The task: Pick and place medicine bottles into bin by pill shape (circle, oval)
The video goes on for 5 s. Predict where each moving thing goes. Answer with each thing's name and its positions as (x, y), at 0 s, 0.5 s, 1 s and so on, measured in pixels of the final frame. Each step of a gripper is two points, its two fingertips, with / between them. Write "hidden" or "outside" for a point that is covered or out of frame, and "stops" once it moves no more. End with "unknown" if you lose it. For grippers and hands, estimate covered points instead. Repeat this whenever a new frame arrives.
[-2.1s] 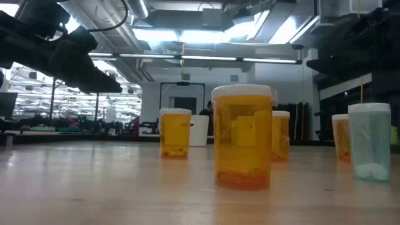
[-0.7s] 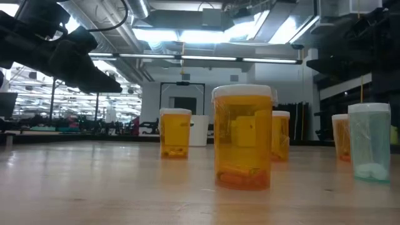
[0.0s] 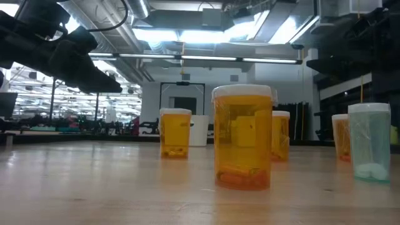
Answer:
robot's right gripper: (323, 52)/(310, 66) (319, 50)/(309, 69) (320, 33)/(309, 58) outside/(313, 7) (338, 16)/(335, 43) (340, 33)/(340, 54) (347, 36)/(335, 53) (348, 36)/(334, 53) (348, 36)/(333, 53) (345, 34)/(332, 52) (343, 32)/(330, 50)

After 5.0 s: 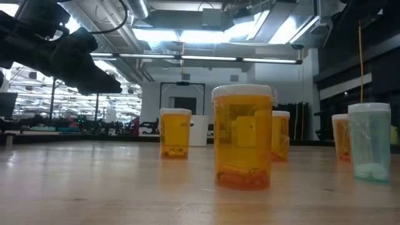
robot's left gripper: (122, 91)/(121, 86) (128, 76)/(127, 70) (139, 51)/(138, 44) (152, 26)/(145, 18) (144, 31)/(138, 19) (139, 42)/(129, 26) (123, 94)/(114, 87) (134, 133)/(121, 137) (136, 132)/(124, 136) (136, 132)/(124, 135) (142, 130)/(136, 132)

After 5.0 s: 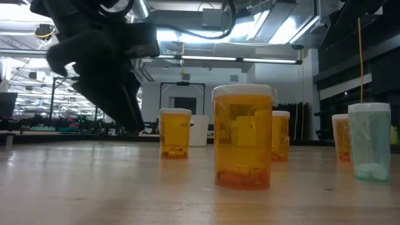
amber pill bottle with white cap: (175, 133) (175, 133) (175, 133) (175, 133) (177, 133) (180, 132) (193, 108) (196, 86) (192, 99) (188, 124) (187, 131)
robot's left gripper: (141, 130)/(135, 132) (141, 133)/(137, 133) (139, 134)/(134, 135) (169, 122)/(170, 121) (179, 130)/(181, 131) (180, 129)/(181, 130) (191, 111)/(197, 112) (196, 67)/(204, 67) (184, 106)/(191, 106) (188, 121)/(195, 122) (186, 124)/(195, 125)

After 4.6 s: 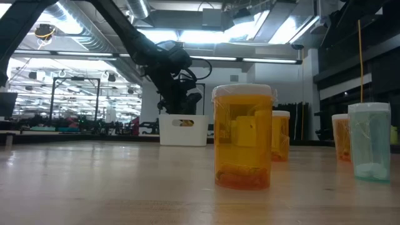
amber pill bottle with white cap: (242, 137) (242, 137) (242, 137) (242, 137) (242, 137) (242, 137) (242, 137) (243, 137) (239, 123) (223, 91) (207, 58)
robot's left gripper: (188, 123)/(196, 124) (186, 123)/(196, 124) (205, 99)/(214, 96) (196, 83)/(197, 78) (200, 111)/(197, 108) (184, 135)/(164, 128) (209, 142)/(192, 140) (231, 119)/(213, 106) (259, 118)/(248, 106) (258, 118)/(249, 109) (213, 49)/(209, 47)

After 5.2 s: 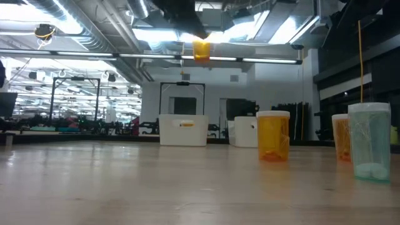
amber pill bottle with white cap: (201, 45) (184, 97) (181, 118) (180, 125) (180, 130) stops
robot's left gripper: (204, 40)/(207, 39) (187, 90)/(192, 90) (184, 113)/(188, 113) (179, 121)/(184, 122) (180, 120)/(185, 120) (178, 122)/(184, 123) (178, 119)/(186, 121) (195, 97)/(203, 96) (218, 72)/(222, 63) (220, 65)/(228, 53) (244, 49)/(253, 32)

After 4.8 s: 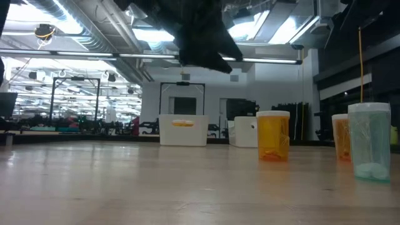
amber pill bottle with white cap: (273, 136) (273, 136) (273, 136) (273, 136) (276, 136) (278, 136) (278, 136) (279, 136) (279, 135) (271, 119) (234, 57)
robot's left gripper: (230, 71)/(240, 59) (245, 37)/(255, 20) (236, 66)/(240, 52) (245, 134)/(252, 135) (262, 122)/(267, 120) (264, 119)/(266, 118) (264, 118)/(269, 118) (278, 124)/(286, 125) (276, 128)/(284, 128) (279, 115)/(285, 112) (235, 51)/(240, 50)

